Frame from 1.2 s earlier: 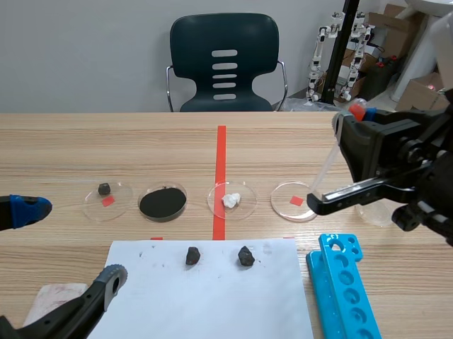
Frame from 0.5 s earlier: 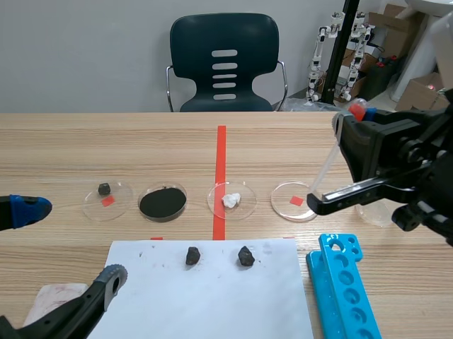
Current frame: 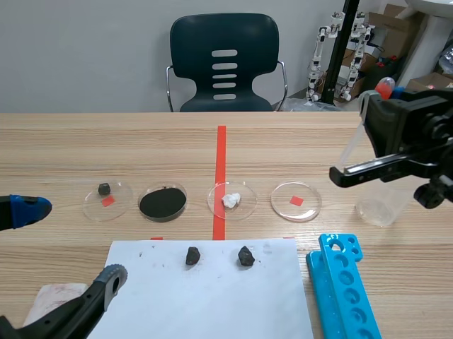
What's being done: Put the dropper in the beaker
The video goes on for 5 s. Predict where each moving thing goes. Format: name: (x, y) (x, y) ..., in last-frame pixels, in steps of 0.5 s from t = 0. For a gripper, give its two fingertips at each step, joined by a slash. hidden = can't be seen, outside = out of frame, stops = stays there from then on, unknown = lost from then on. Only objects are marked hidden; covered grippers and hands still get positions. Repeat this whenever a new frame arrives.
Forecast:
clear plastic dropper with red tape: (362, 126) (398, 112) (429, 125) (451, 138) (443, 133) (425, 142) (415, 159) (406, 173) (406, 176) (397, 183) (394, 185)
right gripper: (367, 97)/(389, 93) (404, 86)/(425, 81) outside outside outside (431, 120)/(449, 118) (421, 136)/(439, 135) (414, 150)/(431, 148) (411, 151)/(435, 149) (390, 152)/(447, 148) (385, 153)/(449, 148)

